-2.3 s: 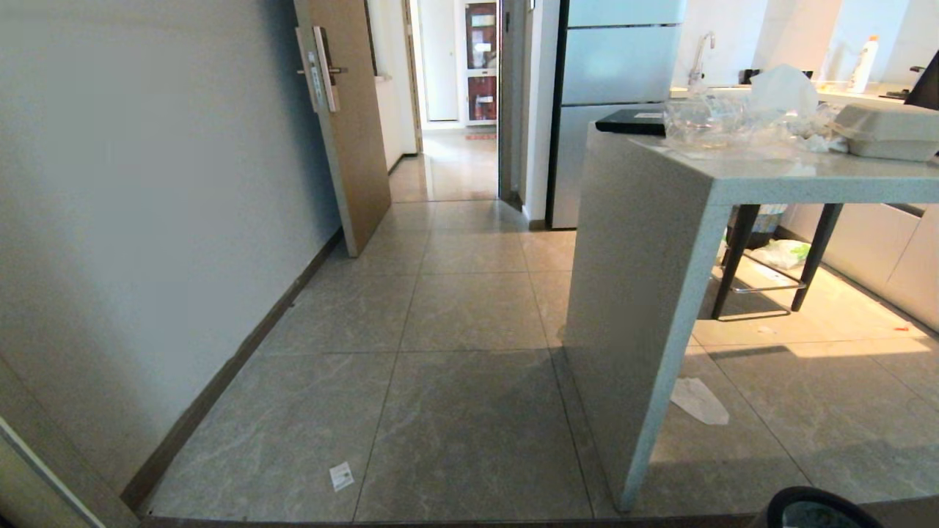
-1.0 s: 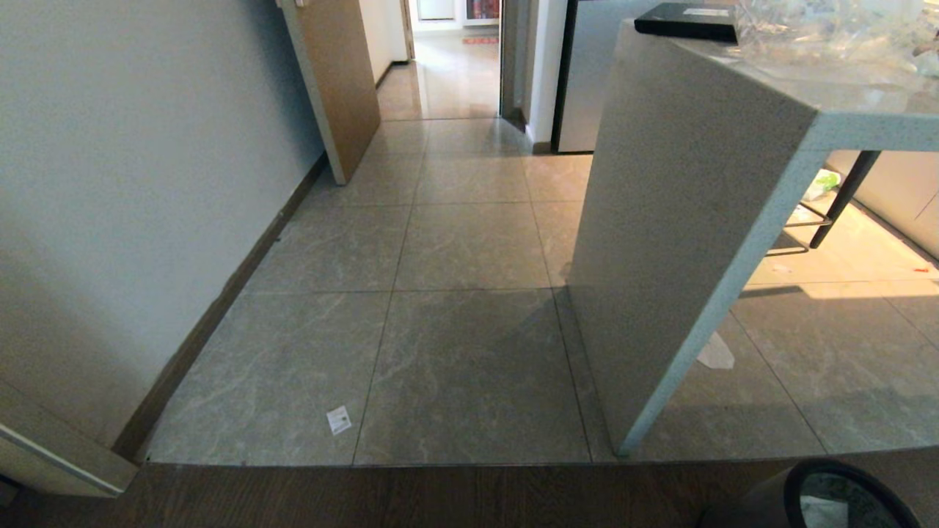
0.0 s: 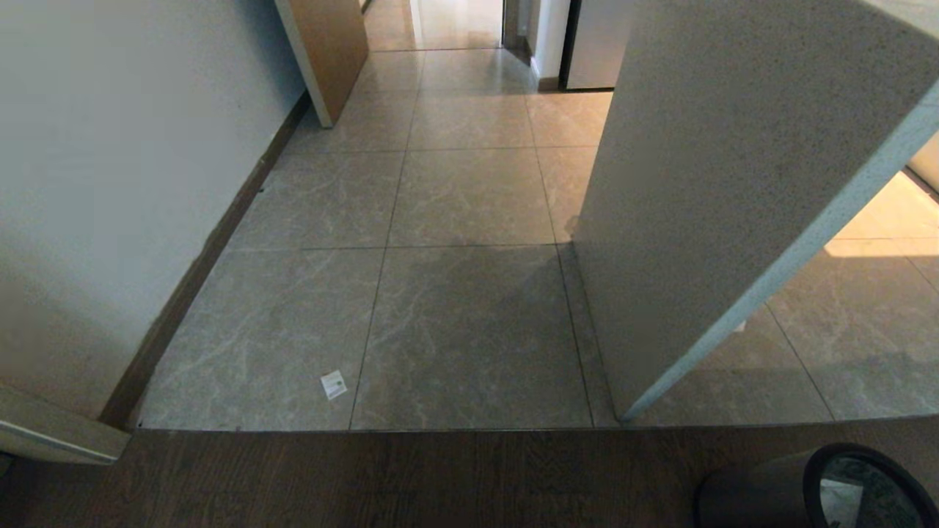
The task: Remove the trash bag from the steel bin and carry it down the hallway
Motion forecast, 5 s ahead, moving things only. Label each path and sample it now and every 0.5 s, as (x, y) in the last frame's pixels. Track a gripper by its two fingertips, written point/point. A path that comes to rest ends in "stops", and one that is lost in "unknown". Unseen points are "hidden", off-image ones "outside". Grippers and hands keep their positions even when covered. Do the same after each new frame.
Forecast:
robot's right gripper: outside outside outside outside (891, 427)/outside (910, 494)/outside (904, 498)/outside (903, 489)/outside (899, 486)/outside (906, 486)/outside (908, 485)/(924, 483)

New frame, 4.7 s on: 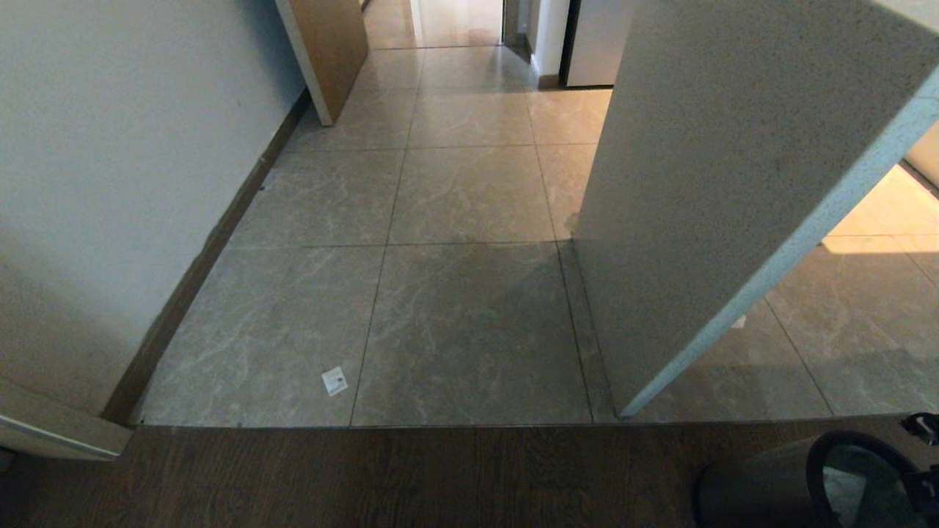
steel bin sleeve with black rim: (819, 487) (820, 476) (836, 468) (858, 449) (891, 456) (918, 468) hidden hidden hidden hidden hidden
white trash bag with green print: (861, 490) (858, 483) (871, 485) hidden hidden (842, 470) (847, 471) stops
robot's right gripper: (911, 484)/(928, 482) (914, 479)/(930, 477) outside outside outside outside stops

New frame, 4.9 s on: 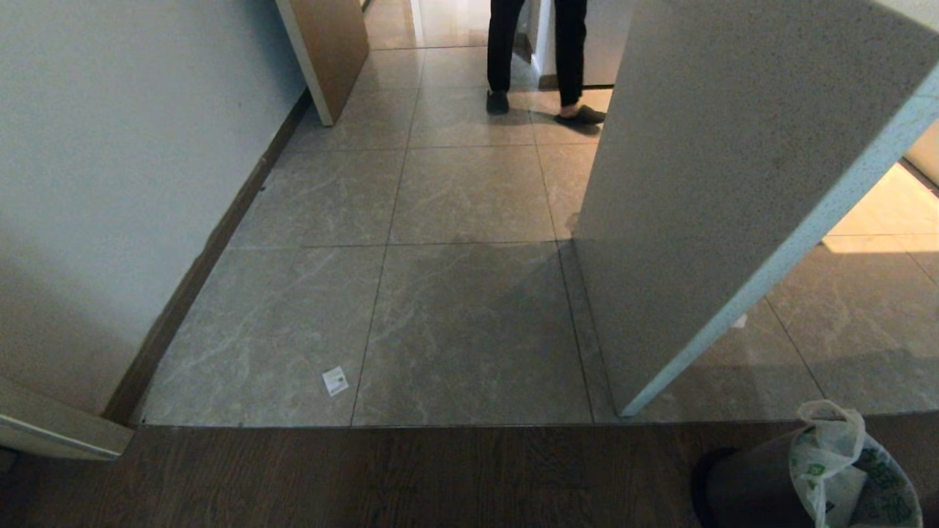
steel bin sleeve with black rim: hidden hidden (932, 484) (928, 463) (921, 458) (920, 464) stops

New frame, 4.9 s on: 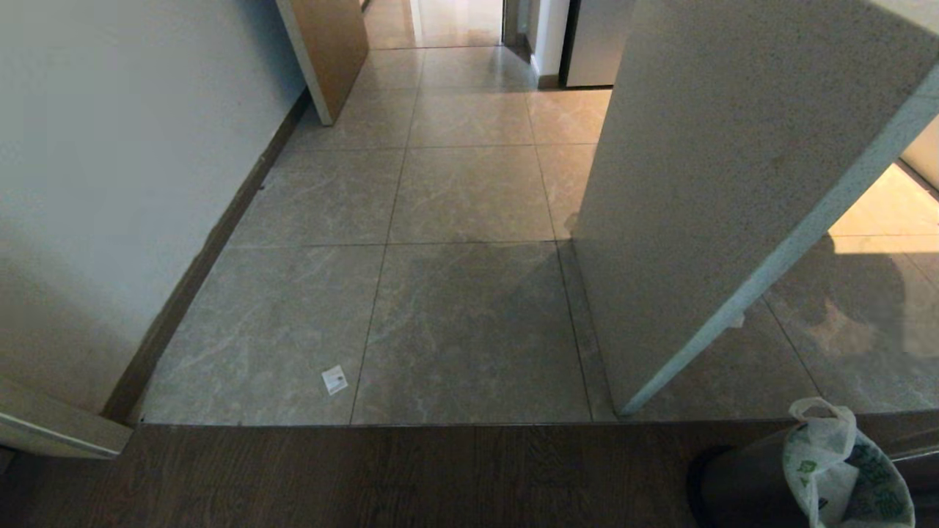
robot's right gripper: outside outside outside outside outside outside (919, 460)/(920, 459) (834, 442)/(874, 444) (815, 437)/(870, 443) (816, 445)/(880, 453) (808, 443)/(875, 449)

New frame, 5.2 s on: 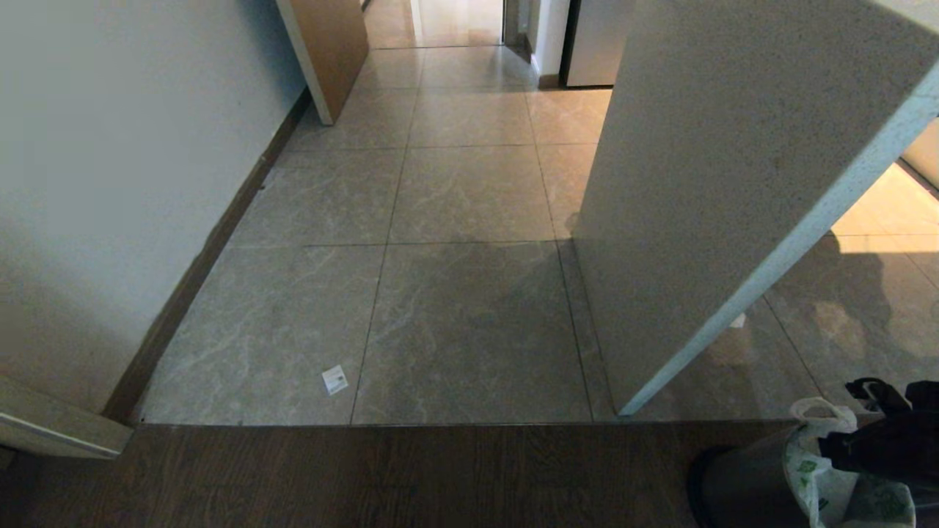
white trash bag with green print: (845, 471) (845, 471) (847, 469) (861, 455) (864, 436) (832, 470) (840, 509) (826, 501) (825, 517) stops
robot's right gripper: (802, 443)/(868, 448) (806, 442)/(838, 443) (828, 429)/(829, 429) (862, 377)/(864, 376) outside (931, 417)/(933, 416) outside outside outside stops

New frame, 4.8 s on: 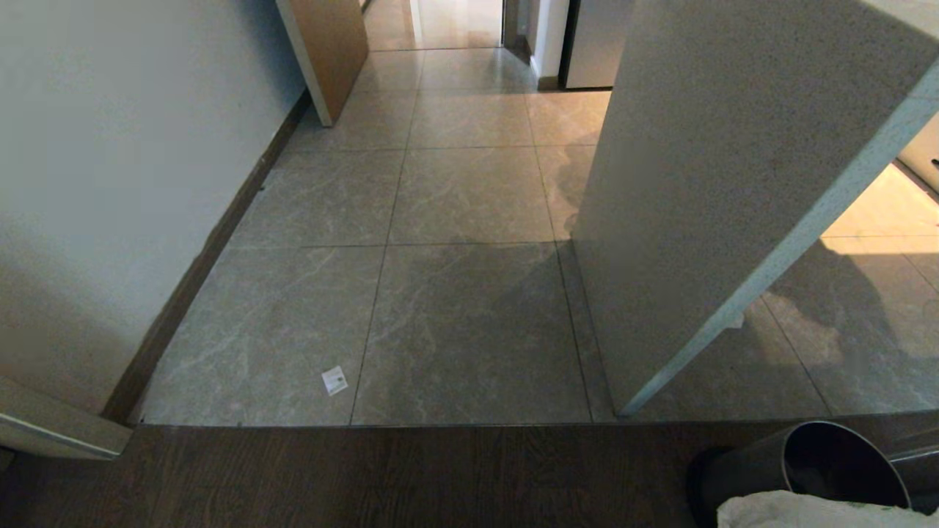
steel bin sleeve with black rim: (918, 469) (918, 470) (916, 475) (909, 481) (906, 488) (905, 492) (904, 495) (904, 496) (913, 494) hidden hidden

